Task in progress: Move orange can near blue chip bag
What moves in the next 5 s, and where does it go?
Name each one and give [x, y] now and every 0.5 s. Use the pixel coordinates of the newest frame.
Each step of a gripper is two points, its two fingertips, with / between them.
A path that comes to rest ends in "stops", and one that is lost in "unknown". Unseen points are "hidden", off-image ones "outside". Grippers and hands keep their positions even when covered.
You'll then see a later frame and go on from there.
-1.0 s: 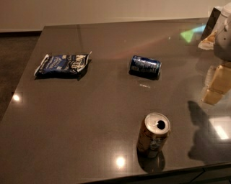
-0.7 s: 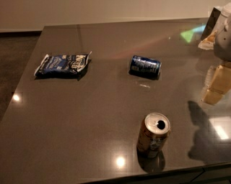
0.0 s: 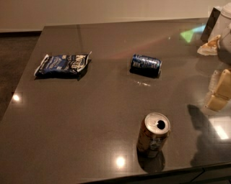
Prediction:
orange can: [153, 135] [153, 135] [153, 135] [153, 135] [153, 135] [153, 135] [153, 135] [152, 133] [151, 126] [138, 108] [120, 91]
robot gripper: [198, 52]/[208, 112] [188, 66]/[201, 133] [179, 76]/[194, 147] [169, 83]/[187, 157] [160, 89]/[180, 166] [154, 93]/[175, 171] [150, 103]/[164, 160] [147, 111]/[153, 145] [147, 104]/[151, 138] [135, 87]/[137, 117] [121, 70]/[115, 97]

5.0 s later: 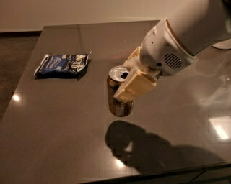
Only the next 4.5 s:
orange can: [120, 91] [120, 90] [114, 87] [103, 80] [96, 72] [94, 66] [92, 65] [91, 67] [89, 68] [89, 67]
robot gripper: [121, 70]/[115, 97] [121, 69]/[115, 96] [115, 67]/[108, 92] [103, 62]/[95, 85] [96, 56]/[87, 76] [94, 51]/[86, 69] [93, 50]/[85, 68] [92, 52]/[84, 69] [90, 53]/[82, 70] [89, 53]/[82, 70]

